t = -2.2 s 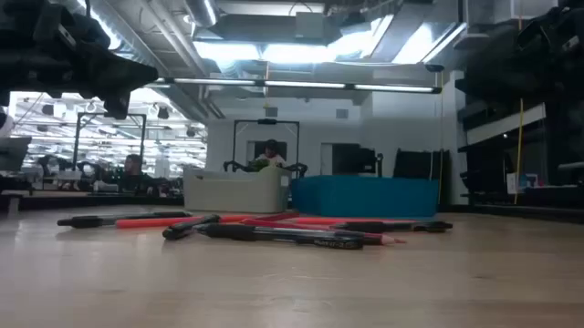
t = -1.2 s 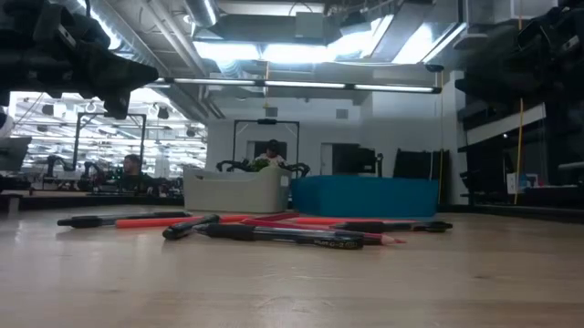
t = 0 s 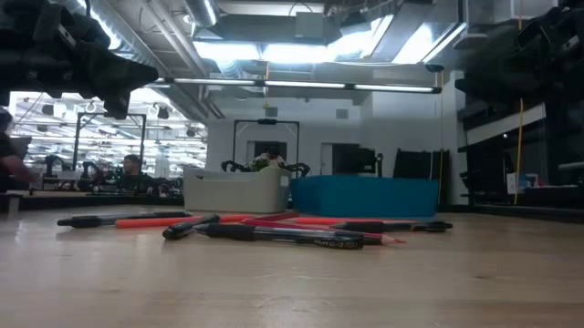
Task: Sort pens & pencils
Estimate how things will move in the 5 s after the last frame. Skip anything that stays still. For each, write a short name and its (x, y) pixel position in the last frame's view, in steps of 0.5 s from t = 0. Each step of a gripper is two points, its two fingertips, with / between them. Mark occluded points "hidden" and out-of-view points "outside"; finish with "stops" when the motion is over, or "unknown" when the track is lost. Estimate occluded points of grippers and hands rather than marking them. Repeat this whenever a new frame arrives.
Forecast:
robot's left gripper: (156, 76)/(156, 76) (156, 76)/(156, 76) (160, 79)/(159, 79) (159, 80)/(159, 80) (159, 81)/(159, 81) (162, 89)/(161, 88) (184, 86)/(184, 86) (220, 81)/(220, 81) (231, 87)/(231, 87) (230, 97)/(230, 97) (232, 124)/(232, 124)
robot's right gripper: (467, 73)/(457, 84) (467, 62)/(457, 78) (474, 60)/(460, 73) (473, 72)/(459, 84) (476, 39)/(462, 54) (468, 86)/(457, 96) (448, 86)/(439, 94) (432, 65)/(424, 73) (404, 82)/(400, 86) (366, 98)/(363, 100) (358, 128)/(355, 130)

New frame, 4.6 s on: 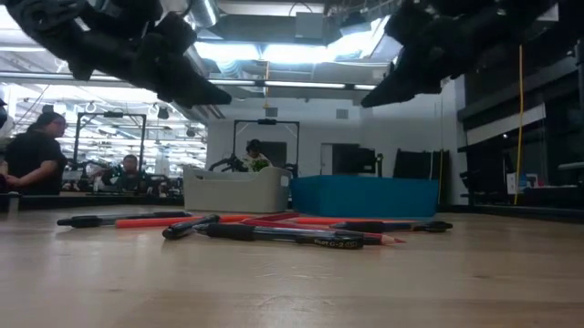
orange pencil: (359, 222) (359, 222) (359, 222) (359, 222) (359, 222) (359, 222) (359, 222) (359, 222) (357, 220) (343, 205) (325, 171)
robot's left gripper: (230, 100)/(230, 100) (232, 130)/(232, 130) (232, 130)/(232, 130) (232, 130)/(232, 130) (232, 131)/(232, 131) (231, 133)/(231, 133) (230, 135)/(229, 135) stops
robot's right gripper: (364, 104)/(361, 106) (356, 135)/(353, 136) (365, 149)/(362, 153) (364, 187)/(361, 189) (364, 211)/(361, 211) (362, 237)/(358, 235) (359, 234)/(356, 232) (358, 234)/(357, 233) (357, 233)/(356, 233) (340, 211)/(339, 211) (314, 160)/(314, 160)

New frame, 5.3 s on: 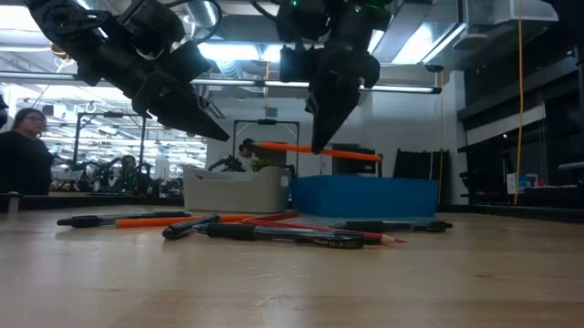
orange pencil: (317, 151) (319, 148) (321, 131) (324, 129) (328, 127) (339, 129) (350, 132) (352, 135) (353, 138) (360, 146) (374, 159)
robot's right gripper: (315, 151)/(314, 152) (317, 152)/(317, 153) (320, 131)/(319, 132) (328, 126)/(328, 127) (325, 127)/(325, 128) (343, 151)/(343, 152) (345, 129)/(345, 130) (347, 134)/(347, 135) (349, 136)/(349, 136) (357, 146)/(358, 147) (372, 160)/(372, 160)

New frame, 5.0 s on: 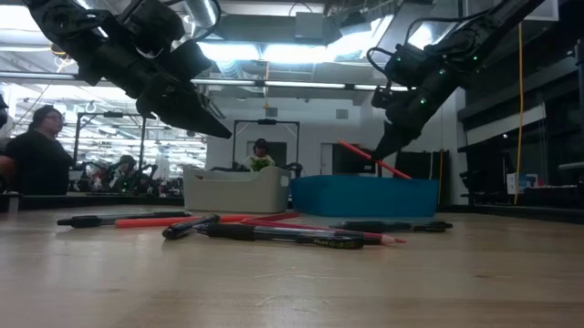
robot's left gripper: (230, 136)/(229, 136) (232, 132)/(232, 132) (232, 133)/(232, 133) (232, 133)/(232, 133) (232, 133)/(232, 133) (232, 133)/(232, 133) (234, 129)/(234, 128) (240, 106)/(240, 106) (200, 79)/(200, 79) (185, 84)/(185, 84) (181, 87)/(181, 87)
robot's right gripper: (372, 160)/(372, 160) (372, 164)/(372, 164) (366, 183)/(366, 183) (368, 188)/(368, 189) (367, 188)/(367, 188) (362, 186)/(362, 187) (357, 184)/(358, 185) (340, 137)/(340, 139) (348, 90)/(347, 93) (330, 71)/(328, 75) (321, 80)/(319, 86)

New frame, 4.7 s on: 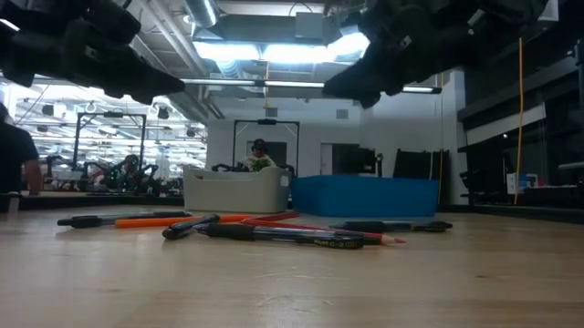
robot's left gripper: (183, 86)/(183, 86) (181, 87)/(181, 87) (181, 89)/(180, 89) (178, 98)/(177, 98) (172, 105)/(172, 104) stops
robot's right gripper: (324, 87)/(322, 91) (320, 84)/(319, 89) (324, 79)/(324, 86) (295, 112)/(297, 118) (281, 146)/(287, 154) (292, 169)/(299, 176) (294, 173)/(305, 182) (296, 214)/(310, 220) (308, 241)/(322, 243) (316, 261)/(328, 258) (315, 261)/(325, 256)

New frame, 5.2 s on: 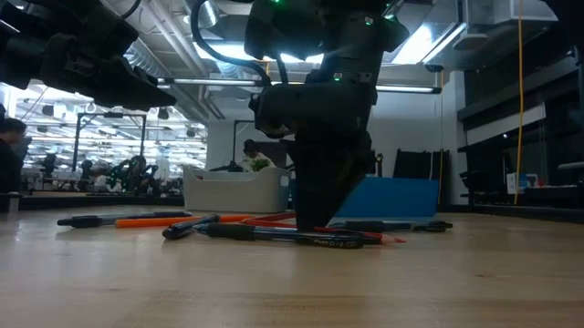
red pencil: (323, 231) (322, 231) (319, 229) (314, 228) (308, 226) (300, 214) (293, 198) (285, 183) (299, 169) (309, 144) (316, 142)
robot's right gripper: (314, 261)/(325, 256) (311, 258)/(322, 252) (312, 258)/(317, 254) (313, 258)/(316, 256) (298, 237)/(300, 236) (296, 231)/(298, 230) (278, 191)/(279, 191) (279, 184)/(280, 184) (292, 172)/(293, 172) (305, 143)/(305, 143) (319, 148)/(319, 148)

